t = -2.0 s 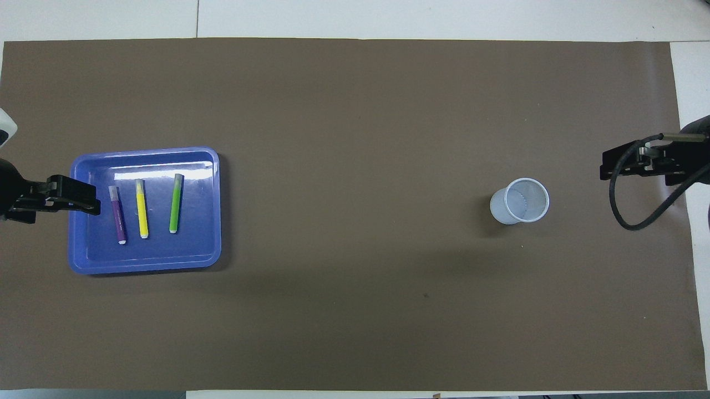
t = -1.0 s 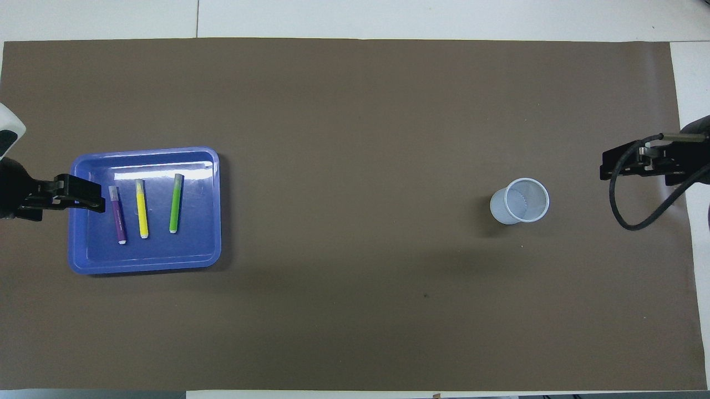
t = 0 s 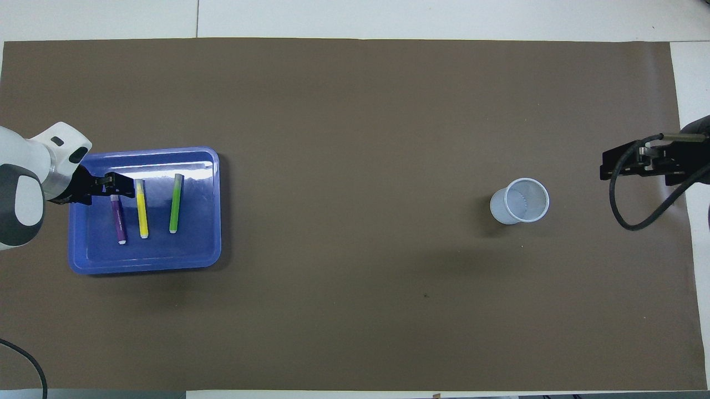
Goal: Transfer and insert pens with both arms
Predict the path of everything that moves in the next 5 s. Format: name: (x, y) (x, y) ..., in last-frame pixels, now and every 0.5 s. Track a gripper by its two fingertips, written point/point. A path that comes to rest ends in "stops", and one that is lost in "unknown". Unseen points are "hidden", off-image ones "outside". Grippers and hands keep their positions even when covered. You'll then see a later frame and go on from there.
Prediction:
purple pen: (118, 215) (118, 215) (118, 215) (118, 215) (116, 216) (112, 215) (113, 210) (146, 197) (193, 187) (240, 197) (287, 207)
robot's left gripper: (132, 193)/(92, 200) (128, 196)/(93, 200) (127, 199)/(97, 203) (125, 202)/(105, 204) (120, 203)/(113, 204) (119, 203)/(112, 204) (112, 196)/(105, 199) (152, 186)/(146, 192) (181, 170)/(178, 179) (235, 188)/(233, 198) (302, 211)/(302, 221)
robot's right gripper: (666, 179)/(605, 174) (666, 179)/(605, 174) (666, 179)/(605, 174) (666, 179)/(605, 174) (666, 179)/(605, 174) (666, 179)/(605, 174) (666, 179)/(605, 174) (666, 179)/(605, 174) (656, 181)/(596, 176) (563, 186)/(514, 168) (486, 194)/(440, 164)

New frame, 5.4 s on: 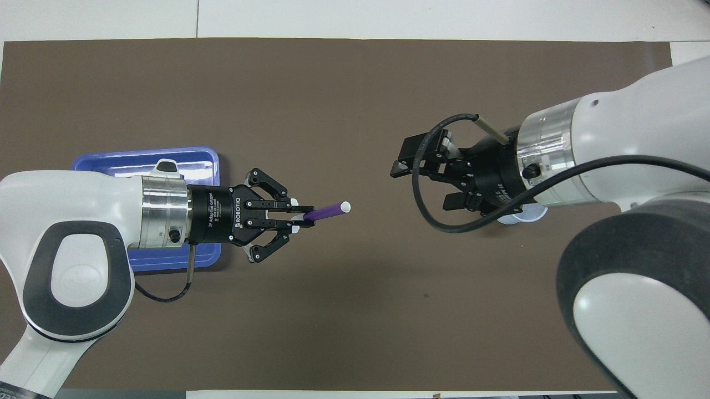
purple pen: (321, 214) (328, 215) (328, 215) (328, 213) (335, 208) (352, 200) (402, 191) (463, 186) (531, 186) (541, 195) (536, 199)
robot's left gripper: (313, 213)/(314, 223) (318, 212)/(318, 222) (318, 212)/(318, 222) (317, 209)/(318, 219) (318, 210)/(319, 220) (314, 198)/(317, 228) (297, 179)/(304, 235) (261, 183)/(264, 236) (206, 197)/(199, 247) (158, 204)/(136, 249) (127, 212)/(92, 241)
robot's right gripper: (440, 203)/(393, 173) (387, 219)/(337, 196) (373, 228)/(324, 213) (376, 213)/(333, 199) (352, 210)/(341, 207) (360, 205)/(350, 202) (409, 191)/(399, 188) (509, 182)/(499, 181) (559, 183)/(550, 184) (560, 193)/(551, 194) (552, 196)/(543, 196)

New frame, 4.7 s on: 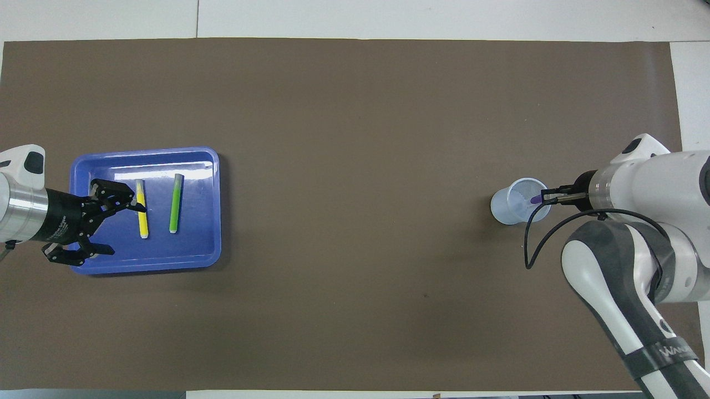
yellow pen: (142, 208) (142, 208) (142, 208) (142, 208) (142, 208) (139, 209) (137, 209) (134, 208) (137, 202) (176, 201) (251, 217)
robot's left gripper: (143, 209)/(114, 248) (128, 208)/(90, 232) (139, 202)/(101, 215) (150, 204)/(116, 212) (149, 204)/(121, 209) (147, 204)/(125, 208) (141, 204)/(134, 205) (133, 202)/(126, 203) (138, 194)/(131, 199) (186, 195)/(182, 204) (252, 213)/(250, 223)
robot's right gripper: (557, 196)/(549, 197) (557, 195)/(538, 197) (579, 181)/(535, 185) (604, 169)/(555, 168) (623, 161)/(570, 157) (589, 164)/(535, 163) (598, 161)/(541, 160) (624, 168)/(565, 165) (641, 175)/(581, 171) stops

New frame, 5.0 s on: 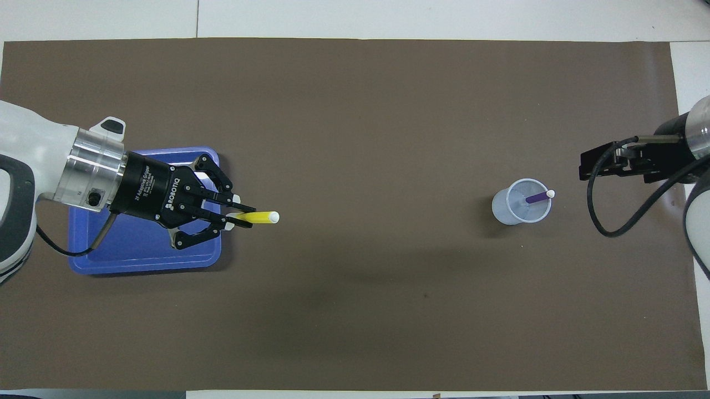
yellow pen: (250, 217) (310, 206) (346, 192) (349, 190) (349, 190) (348, 189) (347, 187) (351, 188) (408, 186) (497, 184) (526, 191)
robot's left gripper: (250, 212)/(248, 222) (311, 203)/(311, 213) (342, 192)/(345, 201) (341, 192)/(344, 202) (341, 192)/(343, 201) (340, 191)/(343, 200) (339, 189)/(342, 199) (338, 186)/(343, 201) (320, 166)/(338, 218) (304, 182)/(313, 234) (263, 200)/(260, 251)
robot's right gripper: (644, 176)/(584, 174) (639, 177)/(580, 175) (539, 179)/(490, 170) (448, 186)/(396, 180) (392, 188)/(341, 182) (380, 179)/(338, 175) (364, 175)/(352, 173) (366, 174)/(356, 174) (417, 172)/(407, 171) (511, 171)/(501, 170) (543, 180)/(533, 180)

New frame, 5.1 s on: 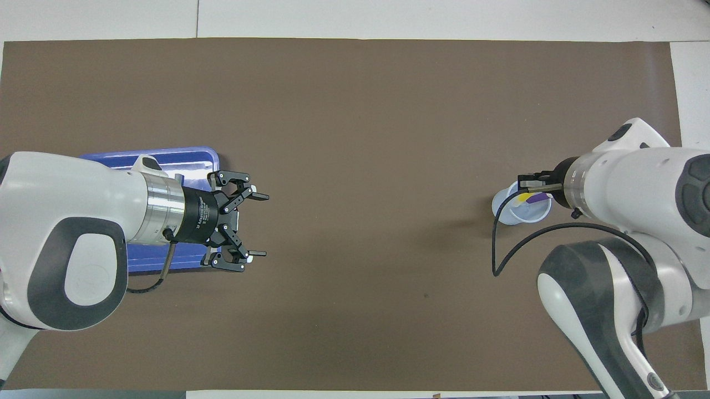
yellow pen: (529, 194) (539, 196) (535, 198) hidden hidden hidden (525, 197) (523, 199) (517, 204) stops
green pen: (175, 203) (175, 203) (175, 203) (175, 203) (175, 203) (175, 203) (175, 203) (169, 202) (157, 199) (150, 193) (166, 189)
robot's left gripper: (250, 198)/(244, 248) (193, 190)/(173, 234) (173, 203)/(134, 226) (181, 205)/(141, 212) (186, 204)/(149, 206) (187, 201)/(153, 202) (179, 201)/(166, 201) (175, 201)/(168, 201) (161, 194)/(154, 195) (155, 178)/(148, 182) (183, 193)/(178, 201)
robot's right gripper: (552, 178)/(543, 179) (552, 181)/(543, 182) (545, 195)/(537, 196) (539, 203)/(531, 204) (539, 205)/(530, 206) (543, 205)/(525, 207) (555, 202)/(519, 204) (586, 186)/(536, 190) (631, 163)/(572, 164) (639, 175)/(578, 172) (646, 183)/(585, 177)

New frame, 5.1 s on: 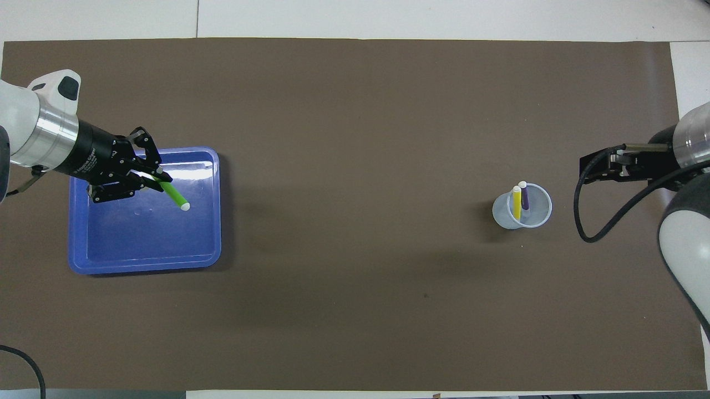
green pen: (167, 188) (254, 177) (324, 184) (348, 195) (345, 194) (344, 195) (356, 192) (465, 169) (533, 180) (541, 192) (532, 202)
robot's left gripper: (191, 195)/(186, 203) (251, 179)/(250, 188) (332, 188)/(334, 197) (342, 195)/(344, 204) (342, 195)/(344, 205) (340, 194)/(343, 204) (329, 174)/(341, 213) (305, 161)/(323, 212) (276, 164)/(288, 215) (234, 144)/(250, 194) (222, 144)/(236, 194)
robot's right gripper: (643, 183)/(584, 176) (575, 173)/(521, 164) (450, 178)/(398, 160) (402, 180)/(351, 164) (381, 183)/(346, 173) (363, 183)/(353, 181) (383, 173)/(372, 171) (471, 154)/(461, 156) (554, 163)/(545, 165) (553, 178)/(544, 181) (545, 186)/(537, 189)

